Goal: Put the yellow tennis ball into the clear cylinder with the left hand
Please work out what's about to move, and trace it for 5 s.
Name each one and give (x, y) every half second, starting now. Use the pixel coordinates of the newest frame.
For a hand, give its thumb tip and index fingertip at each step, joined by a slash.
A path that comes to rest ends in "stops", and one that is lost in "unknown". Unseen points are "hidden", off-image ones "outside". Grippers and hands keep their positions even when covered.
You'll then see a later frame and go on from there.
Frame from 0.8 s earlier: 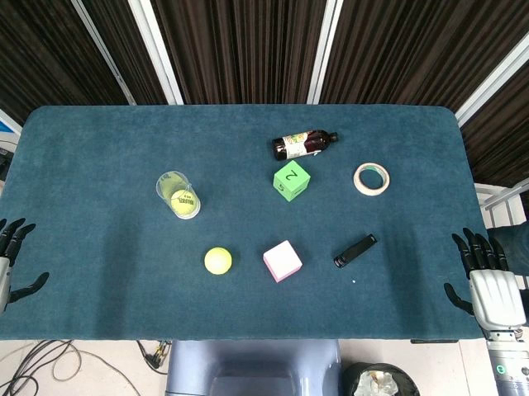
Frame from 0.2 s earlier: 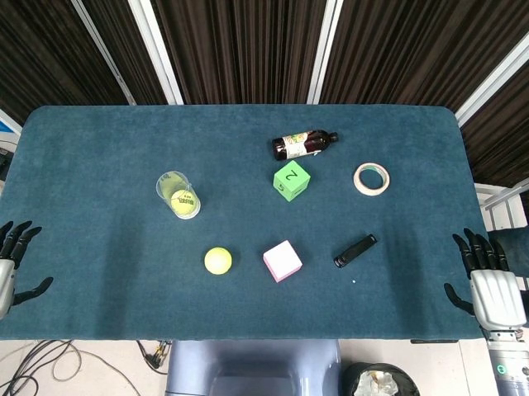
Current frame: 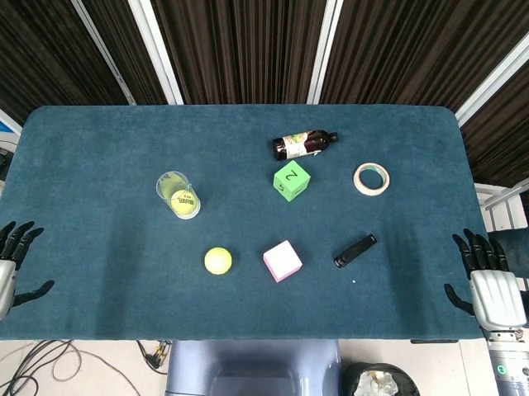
yellow tennis ball: (218, 261) (218, 261) (218, 261) (218, 261) (218, 261) (217, 262) (224, 253) (215, 218) (176, 192) (155, 178) (166, 183)
left robot hand: (54, 281)/(44, 229) (94, 294)/(102, 243) (159, 285)/(187, 242) (190, 288)/(222, 250) (204, 276)/(230, 247) (212, 276)/(233, 255) (219, 268)/(239, 246) (209, 233)/(229, 208) (174, 208)/(189, 180) (155, 194)/(169, 165) (162, 201)/(177, 169)

